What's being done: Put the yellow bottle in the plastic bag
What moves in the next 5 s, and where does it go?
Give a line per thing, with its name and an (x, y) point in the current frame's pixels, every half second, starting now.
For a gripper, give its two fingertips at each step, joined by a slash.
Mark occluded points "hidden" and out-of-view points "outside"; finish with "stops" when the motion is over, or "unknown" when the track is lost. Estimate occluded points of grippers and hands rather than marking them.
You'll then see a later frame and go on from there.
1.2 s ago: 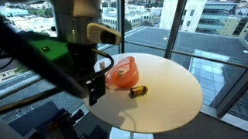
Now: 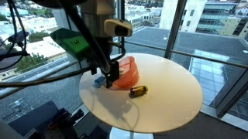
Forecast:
yellow bottle: (139, 91) (139, 91) (139, 91) (139, 91) (139, 91) (139, 91) (139, 91) (139, 92) (139, 92) (138, 88) (136, 81)
robot gripper: (108, 88)/(94, 74) (122, 79)/(109, 68) (130, 78)/(119, 68) (133, 81)/(123, 71) (135, 86)/(126, 76) (140, 90)/(131, 79) (142, 93)/(134, 82) (141, 94)/(135, 85) (140, 96)/(136, 88) (139, 92)/(135, 85) (137, 85)/(133, 79)

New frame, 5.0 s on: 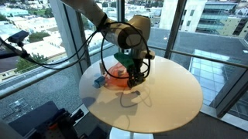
yellow bottle: (136, 81) (129, 78) (122, 74) (115, 71) (116, 74) (118, 76) (121, 76) (124, 77) (125, 78) (125, 79) (124, 80)
robot gripper: (137, 85)/(133, 79) (130, 81)/(127, 75) (124, 78)/(120, 72) (117, 74)/(114, 69) (118, 77)/(114, 72) (120, 79)/(116, 73) (123, 79)/(119, 74) (126, 79)/(121, 75) (129, 81)/(123, 75) (130, 80)/(122, 72) (129, 73)/(119, 66)

